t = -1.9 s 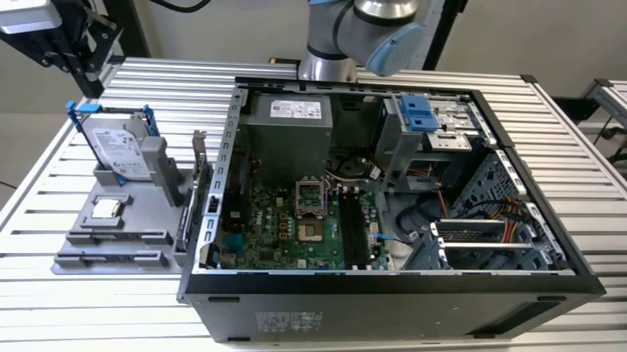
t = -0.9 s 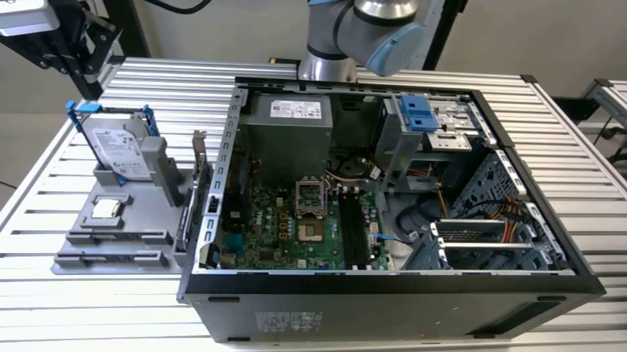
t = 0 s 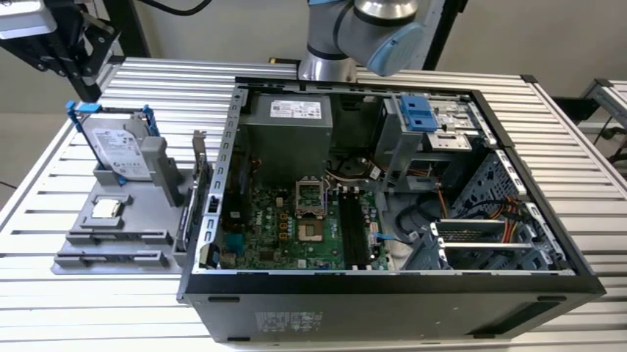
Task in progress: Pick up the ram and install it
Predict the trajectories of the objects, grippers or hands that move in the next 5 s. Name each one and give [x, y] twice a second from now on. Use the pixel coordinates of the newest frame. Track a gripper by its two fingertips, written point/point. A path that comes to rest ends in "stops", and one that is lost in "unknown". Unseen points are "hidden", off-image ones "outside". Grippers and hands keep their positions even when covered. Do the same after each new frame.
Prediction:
gripper: [94, 97]/[94, 97] [93, 98]/[93, 98] [92, 100]/[92, 100] [91, 101]/[91, 101] [89, 104]/[89, 104] [87, 107]/[87, 107] [85, 111]/[85, 111] [82, 115]/[82, 115] [79, 118]/[79, 118] [76, 122]/[76, 122] [73, 126]/[73, 126]

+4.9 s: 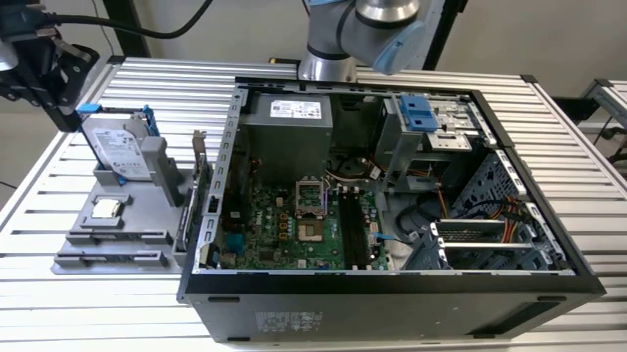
gripper: [74, 126]/[74, 126] [71, 129]/[71, 129] [69, 132]/[69, 132] [66, 134]/[66, 134] [63, 139]/[63, 139] [60, 144]/[60, 144] [57, 149]/[57, 149] [55, 152]/[55, 152] stops

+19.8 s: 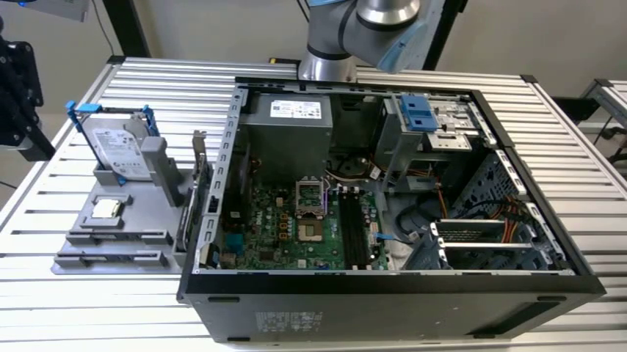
gripper: [44, 155]/[44, 155] [44, 155]/[44, 155] [44, 155]/[44, 155] [51, 117]/[21, 180] stops

